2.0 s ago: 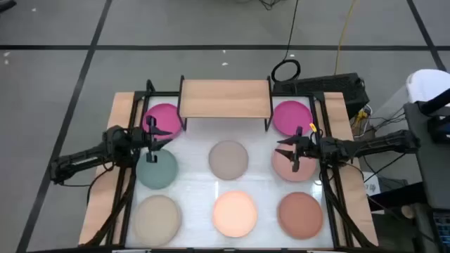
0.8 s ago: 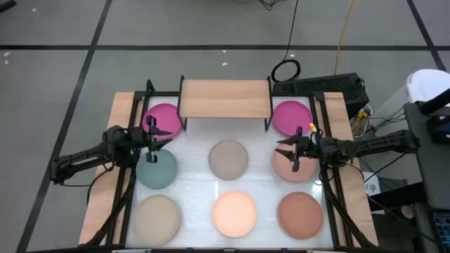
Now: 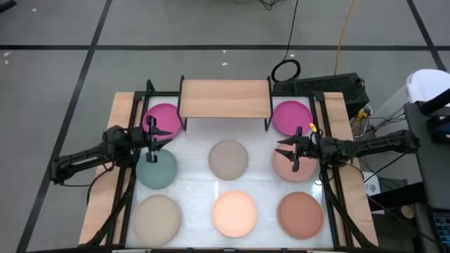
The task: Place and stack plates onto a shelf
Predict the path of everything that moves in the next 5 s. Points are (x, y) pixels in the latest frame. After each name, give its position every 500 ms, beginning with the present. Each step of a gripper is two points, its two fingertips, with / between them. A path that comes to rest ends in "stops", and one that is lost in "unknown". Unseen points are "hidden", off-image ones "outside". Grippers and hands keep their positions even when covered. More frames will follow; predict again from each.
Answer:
robot's right gripper: (275, 150)/(276, 144) (275, 150)/(276, 144) (275, 150)/(276, 143) (277, 146)/(278, 138) (282, 137)/(283, 130) (285, 135)/(286, 128) (277, 155)/(276, 146) (248, 168)/(248, 159) (241, 177)/(241, 169) (241, 181)/(240, 171) (241, 175)/(241, 167)

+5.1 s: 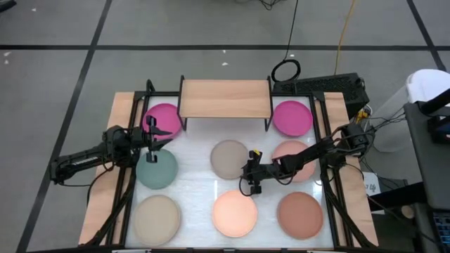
gray plate: (230, 160) (233, 155) (231, 152) (231, 111) (218, 82) (208, 83) (207, 88) (208, 92) stops
robot's left gripper: (173, 134)/(173, 140) (173, 134)/(173, 140) (173, 134)/(173, 140) (172, 133)/(172, 139) (169, 131)/(169, 137) (169, 131)/(169, 137) (170, 132)/(170, 138) (170, 132)/(170, 138) (172, 133)/(171, 138) (178, 131)/(177, 137) (170, 149)/(168, 154)
robot's right gripper: (241, 174)/(241, 167) (240, 172)/(240, 170) (231, 169)/(231, 169) (233, 130)/(233, 130) (214, 99)/(214, 99) (203, 101)/(203, 101) (202, 107)/(202, 106) (202, 110)/(202, 107) (207, 114)/(207, 109) (230, 143)/(230, 138) (246, 153)/(246, 147)

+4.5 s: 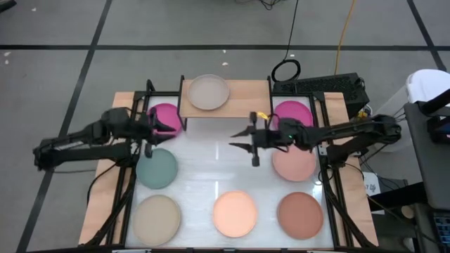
teal plate: (157, 169) (157, 169) (157, 169) (157, 169) (161, 171) (181, 137) (202, 102) (207, 87) (208, 91) stops
robot's left gripper: (178, 131)/(177, 137) (170, 149)/(168, 154) (172, 154)/(169, 158) (174, 153)/(171, 158) (171, 153)/(171, 153) (182, 131)/(182, 132) (187, 83)/(187, 84) (188, 75)/(189, 75) (189, 72)/(191, 73) (187, 66)/(192, 70) (175, 81)/(178, 87)
robot's right gripper: (230, 143)/(230, 138) (246, 153)/(246, 147) (246, 157)/(246, 149) (246, 158)/(246, 146) stops

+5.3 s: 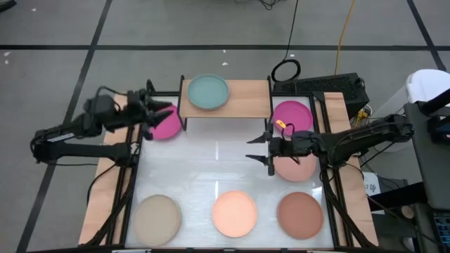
peach plate: (234, 214) (234, 214) (234, 214) (234, 214) (235, 214) (240, 212) (228, 167) (215, 121) (205, 86) (207, 89) (208, 91)
robot's left gripper: (174, 104)/(176, 112) (181, 119)/(182, 126) (181, 120)/(182, 128) stops
robot's right gripper: (246, 155)/(246, 143) (247, 181)/(245, 170) (241, 188)/(241, 178) (239, 193)/(239, 184) (240, 193)/(240, 186) (240, 190)/(240, 189) (227, 157)/(227, 157) (226, 85)/(226, 85) (223, 74)/(223, 74) (223, 74)/(223, 74) (219, 76)/(223, 74)

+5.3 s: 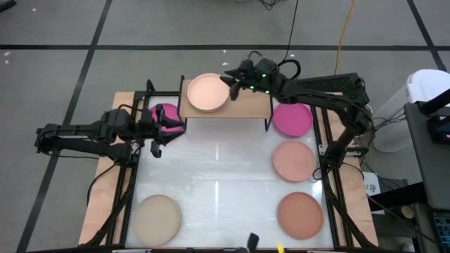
terracotta plate: (300, 215) (300, 215) (300, 215) (300, 215) (300, 215) (300, 215) (297, 214) (282, 209) (279, 206) stops
robot's left gripper: (185, 124)/(185, 132) (185, 124)/(185, 132) (185, 124)/(185, 132) (185, 125)/(185, 133) (192, 134)/(192, 141) (195, 139)/(195, 147) (195, 139)/(195, 146) (195, 139)/(195, 146) (195, 140)/(195, 147) (195, 143)/(194, 151) (207, 160)/(206, 167)
robot's right gripper: (221, 77)/(224, 72) (233, 87)/(236, 81) (236, 93)/(238, 87) (236, 98)/(238, 92) (256, 160)/(255, 152) (278, 195)/(279, 188) (286, 200)/(287, 194) (263, 194)/(264, 188) (267, 192)/(267, 186) (268, 189)/(268, 186) (266, 189)/(266, 186)

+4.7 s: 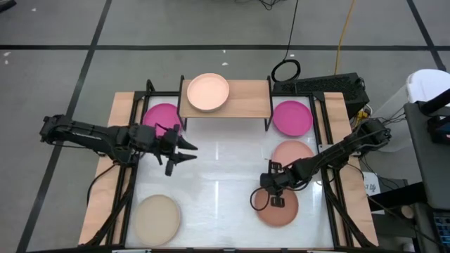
terracotta plate: (276, 204) (276, 204) (276, 204) (276, 201) (276, 201) (275, 201) (270, 198) (266, 195) (256, 182) (237, 153) (211, 96)
robot's left gripper: (198, 149)/(197, 157) (216, 169)/(214, 177) (224, 183)/(222, 191) (243, 200)/(240, 208) (256, 205)/(251, 210) (259, 204)/(254, 209) (257, 205)/(254, 207) (253, 208)/(253, 208) (244, 205)/(244, 206) (227, 177)/(227, 177) (206, 120)/(206, 120)
robot's right gripper: (266, 190)/(266, 187) (268, 186)/(268, 183) (274, 185)/(274, 182) (270, 187)/(270, 184) (263, 181)/(263, 179) (264, 178)/(263, 175) (263, 176)/(262, 173) (263, 176)/(262, 173) (265, 175)/(264, 172) (269, 168)/(268, 164) (267, 170)/(266, 167)

